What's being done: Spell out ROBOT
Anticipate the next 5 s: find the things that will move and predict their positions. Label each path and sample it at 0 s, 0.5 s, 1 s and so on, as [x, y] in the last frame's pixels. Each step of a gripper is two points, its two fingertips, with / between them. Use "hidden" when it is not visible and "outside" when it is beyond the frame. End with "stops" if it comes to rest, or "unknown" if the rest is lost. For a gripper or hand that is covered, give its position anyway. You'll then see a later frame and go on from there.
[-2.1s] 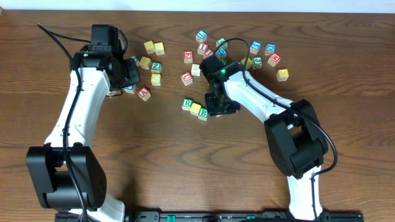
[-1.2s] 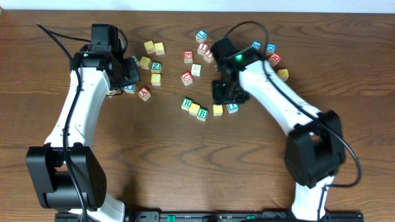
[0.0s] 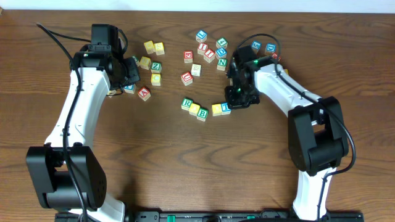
robot's left gripper: [129, 77]/[130, 77] [128, 76]/[130, 76] [105, 72]/[106, 71] [105, 73]/[107, 73] [105, 73]/[107, 73] [105, 73]/[107, 73] [105, 74]/[107, 73] [105, 74]/[107, 73] [126, 74]/[128, 73] [153, 76]/[154, 75] [164, 88]/[165, 88]
robot's right gripper: [231, 107]/[231, 107] [233, 101]/[233, 101] [192, 118]/[192, 118] [197, 122]/[197, 122] [201, 120]/[201, 120] [203, 119]/[203, 119] [206, 118]/[206, 118] [190, 98]/[190, 98] [201, 97]/[201, 97] [214, 96]/[214, 96] [240, 103]/[240, 103]

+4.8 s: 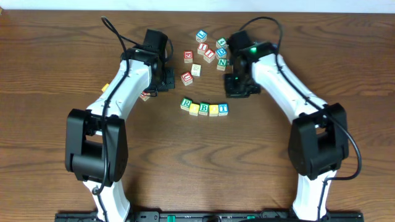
green R block: [186, 104] [186, 104] [186, 105] [188, 106] [190, 108] stops
yellow O block: [194, 110] [194, 110] [194, 110] [196, 110] [199, 111] [198, 112] [200, 113] [202, 112] [202, 112] hidden hidden
robot's left gripper: [163, 86]/[165, 86] [168, 92]/[170, 92] [178, 99]/[179, 99] [182, 104]/[183, 104] [183, 109]/[184, 109] [183, 110]/[184, 110] [186, 112]/[187, 112] [184, 109]/[185, 109] [170, 96]/[172, 96] [126, 62]/[127, 61] [120, 63]/[122, 62]
robot's right gripper: [236, 96]/[236, 96] [238, 109]/[238, 109] [235, 112]/[235, 112] [233, 113]/[233, 113] [231, 110]/[231, 110] [231, 113]/[231, 113] [233, 111]/[233, 111] [238, 110]/[238, 110] [244, 98]/[244, 98] [201, 113]/[201, 113] [200, 125]/[200, 125]

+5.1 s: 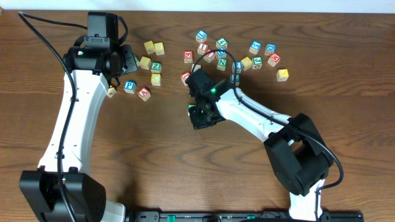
robot's right gripper: [200, 123]/[200, 123] [201, 118]/[201, 118] [201, 117]/[201, 117] [200, 116]/[200, 116] [211, 110]/[211, 110] [219, 120]/[219, 120] [223, 117]/[223, 117] [222, 119]/[222, 119] [228, 93]/[228, 93] [228, 98]/[228, 98] [227, 101]/[227, 101]

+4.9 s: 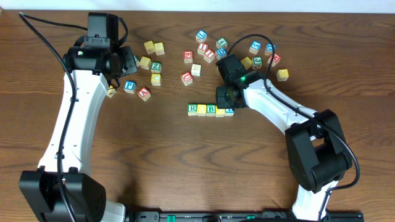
robot's left gripper: [120, 65]/[122, 64] [120, 65]/[122, 64] [120, 63]/[121, 62] [85, 65]/[117, 57] [83, 66]/[118, 58] [83, 66]/[117, 58] [83, 66]/[117, 58] [83, 66]/[117, 58] [83, 66]/[117, 58] [81, 71]/[116, 62] [81, 96]/[115, 86]
robot's right gripper: [227, 101]/[227, 101] [227, 102]/[227, 102] [229, 98]/[231, 98] [268, 68]/[298, 73] [298, 87]/[335, 96] [297, 81]/[335, 87] [288, 115]/[323, 113] [281, 127]/[313, 125] stops

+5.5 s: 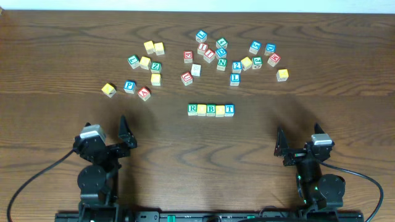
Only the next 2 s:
robot's left gripper: [91, 123]/[122, 116] [93, 129]/[125, 123] stops

